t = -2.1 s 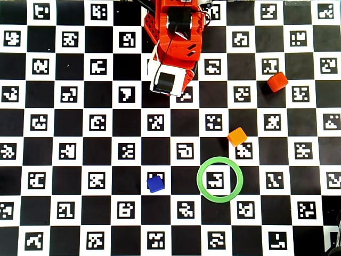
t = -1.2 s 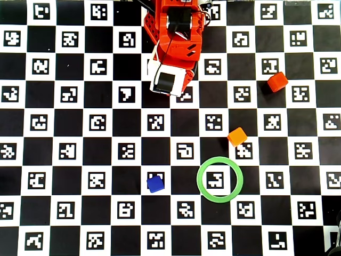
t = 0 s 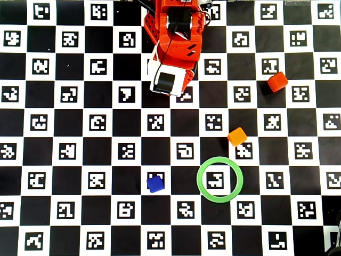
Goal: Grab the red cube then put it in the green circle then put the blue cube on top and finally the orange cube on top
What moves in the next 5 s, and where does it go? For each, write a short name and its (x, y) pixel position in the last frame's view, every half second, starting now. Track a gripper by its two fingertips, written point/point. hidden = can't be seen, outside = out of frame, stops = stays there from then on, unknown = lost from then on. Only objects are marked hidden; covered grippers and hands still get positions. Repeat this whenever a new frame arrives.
red robot gripper: (168, 94)/(171, 95) (169, 95)/(172, 95) (175, 96)/(178, 98) (208, 92)/(212, 101) (251, 84)/(256, 110) (279, 74)/(288, 100) (284, 69)/(297, 91) (280, 72)/(293, 98) (276, 74)/(289, 105) (277, 75)/(291, 106) (275, 76)/(285, 98)

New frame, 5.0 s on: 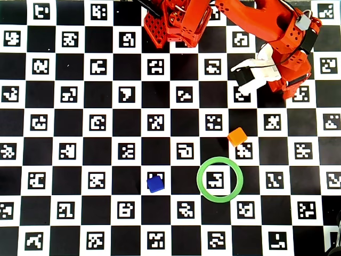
red cube: (278, 82) (272, 88) (265, 100) (261, 124) (235, 157) (222, 174) (220, 178) (220, 180) (220, 180) (219, 178) (219, 175)
red robot gripper: (275, 76)/(285, 98) (269, 81)/(277, 98) (263, 93)/(270, 109) (259, 117)/(265, 134) (234, 150)/(239, 167) (222, 166)/(225, 183) (220, 170)/(223, 188) (220, 172)/(222, 189) (220, 172)/(222, 189) (220, 170)/(222, 188) (220, 168)/(221, 188)

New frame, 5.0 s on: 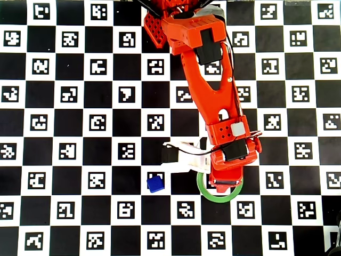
red robot gripper: (220, 168)/(221, 188) (220, 166)/(219, 198) (221, 163)/(220, 189) (203, 159)/(202, 184) (179, 162)/(183, 189) (162, 169)/(171, 200) (155, 174)/(161, 207) (153, 176)/(160, 209) (154, 176)/(161, 209) (155, 177)/(161, 204) (156, 174)/(158, 191)

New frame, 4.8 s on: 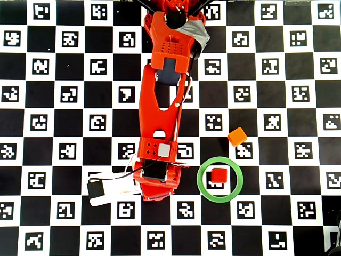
red robot gripper: (155, 177)/(158, 193) (157, 170)/(158, 187) (190, 153)/(190, 170) (219, 156)/(219, 173) (232, 162)/(231, 179) (230, 167)/(229, 185) (225, 168)/(224, 186) (223, 167)/(222, 187) (222, 166)/(220, 189) (224, 162)/(222, 188) (240, 148)/(244, 181)

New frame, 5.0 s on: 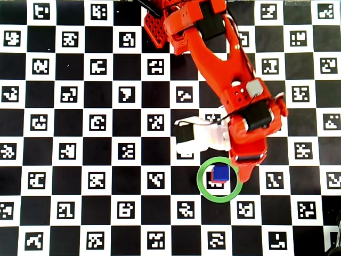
red robot gripper: (240, 148)/(244, 181) (241, 135)/(251, 167) (243, 123)/(258, 152) (241, 124)/(256, 152) (238, 127)/(253, 156) (235, 129)/(250, 158) (234, 129)/(246, 150) (234, 129)/(242, 143) (236, 129)/(243, 145) (230, 145)/(235, 161) (223, 166)/(226, 182)

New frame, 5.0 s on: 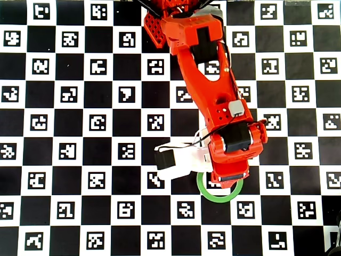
red robot gripper: (223, 166)/(226, 182) (222, 166)/(223, 183) (222, 166)/(224, 183) (223, 166)/(225, 186) (224, 166)/(226, 196) (224, 165)/(228, 208) (226, 155)/(232, 199) (216, 133)/(224, 169) (182, 120)/(186, 129) (175, 118)/(179, 119) (172, 114)/(176, 115)

